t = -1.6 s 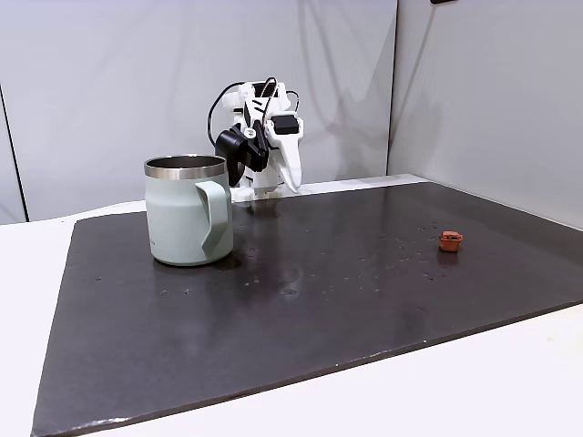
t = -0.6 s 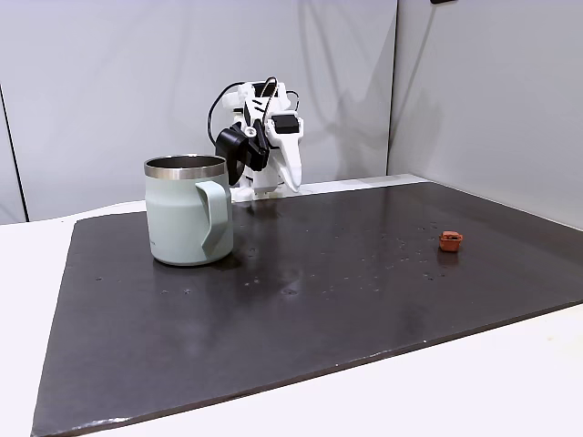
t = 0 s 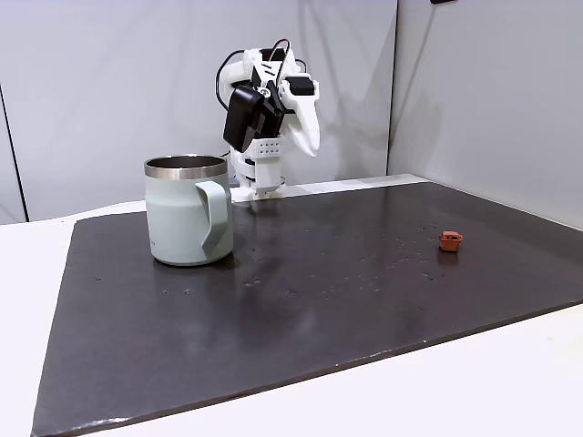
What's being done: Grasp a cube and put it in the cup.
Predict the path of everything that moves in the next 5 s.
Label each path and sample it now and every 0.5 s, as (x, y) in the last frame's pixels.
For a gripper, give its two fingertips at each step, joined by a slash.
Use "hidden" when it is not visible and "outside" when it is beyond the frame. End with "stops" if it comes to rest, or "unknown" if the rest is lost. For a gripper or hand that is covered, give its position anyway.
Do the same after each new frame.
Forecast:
gripper: (317, 157)/(317, 157) (345, 153)/(345, 153) (377, 152)/(377, 152) (401, 156)/(401, 156) (419, 171)/(419, 171) (433, 185)/(433, 185) (454, 201)/(454, 201) (455, 200)/(456, 200) (444, 202)/(476, 196) (430, 225)/(467, 224) (432, 240)/(471, 239)

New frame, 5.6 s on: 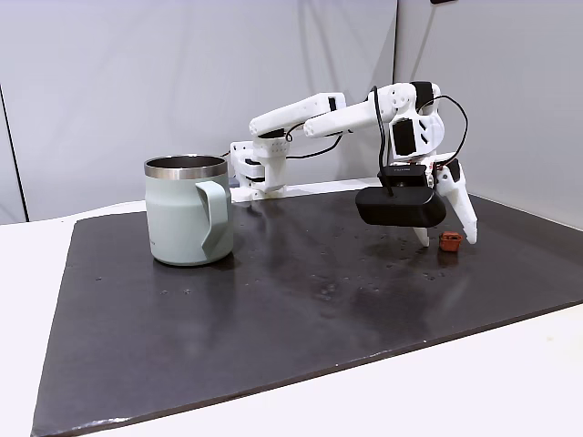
small red cube: (450, 241) (450, 241) (447, 237) (445, 233) (444, 215) (434, 153) (356, 119) (277, 86) (227, 95) (186, 107) (183, 126)
gripper: (434, 252)/(472, 251) (435, 257)/(467, 256) (432, 263)/(451, 263) (435, 261)/(449, 261) (444, 226)/(459, 224) (442, 157)/(456, 151) (387, 127)/(398, 117) (268, 101)/(271, 90) (184, 103)/(182, 96) (170, 115)/(166, 111) (172, 138)/(169, 136)

